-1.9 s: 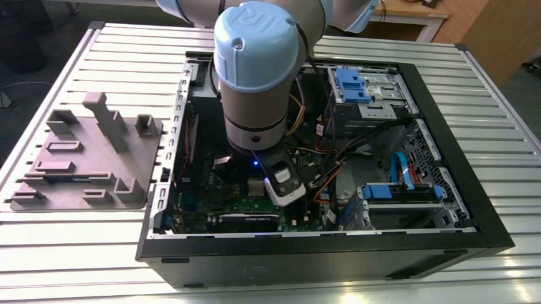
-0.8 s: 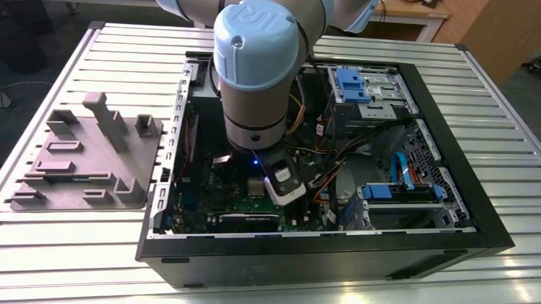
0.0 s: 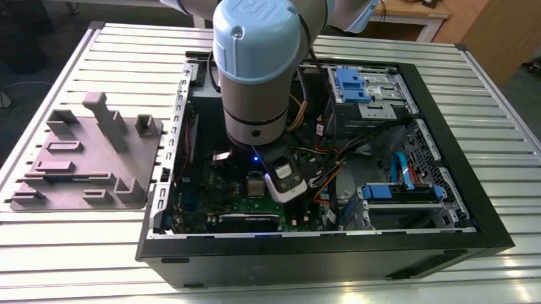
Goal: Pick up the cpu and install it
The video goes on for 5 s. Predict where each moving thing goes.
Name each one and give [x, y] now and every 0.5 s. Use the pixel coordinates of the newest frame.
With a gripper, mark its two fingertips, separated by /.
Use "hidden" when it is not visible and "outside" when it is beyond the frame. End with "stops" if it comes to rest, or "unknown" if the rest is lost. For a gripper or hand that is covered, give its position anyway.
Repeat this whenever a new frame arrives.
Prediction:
gripper: [270, 189]/[250, 190] [270, 189]/[250, 190] [266, 190]/[254, 190] [260, 190]/[260, 190] [260, 190]/[260, 190] [260, 191]/[260, 191] [260, 192]/[260, 192] [260, 192]/[260, 192] [260, 189]/[260, 189] [260, 185]/[260, 185] [260, 184]/[260, 184]

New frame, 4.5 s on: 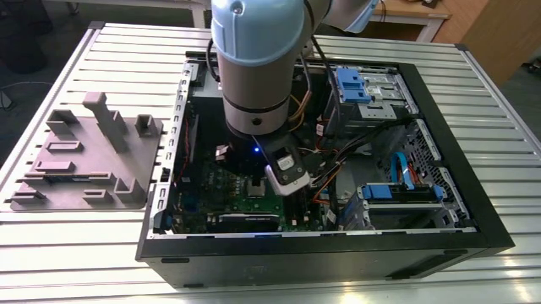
gripper: [260, 185]/[260, 185] [260, 184]/[260, 184] [260, 184]/[260, 184] [261, 184]/[261, 184] [263, 184]/[263, 184] [267, 184]/[267, 184] [268, 184]/[268, 184] [269, 183]/[269, 183] [271, 183]/[271, 183] [276, 183]/[276, 183] [278, 182]/[278, 182]

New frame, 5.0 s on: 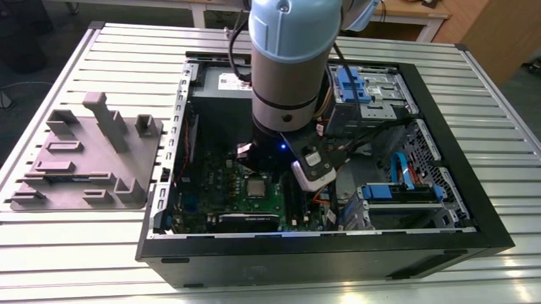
gripper: [278, 182]/[278, 182] [279, 180]/[279, 180] [279, 177]/[279, 177] [279, 177]/[279, 177] [279, 178]/[279, 178] [279, 178]/[279, 178] [280, 177]/[280, 177] [280, 174]/[280, 174] [280, 170]/[279, 171] stops

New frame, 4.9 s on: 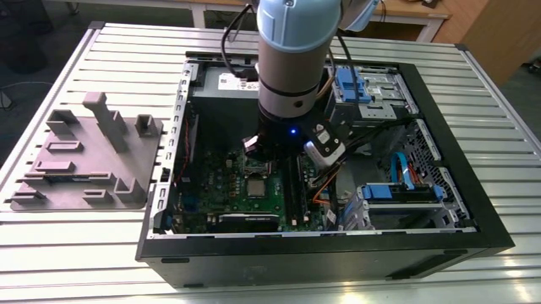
gripper: [281, 169]/[281, 169] [282, 167]/[281, 167] [282, 165]/[282, 165] [283, 164]/[283, 164] [283, 164]/[283, 164] [284, 163]/[284, 163] [284, 160]/[283, 161] stops

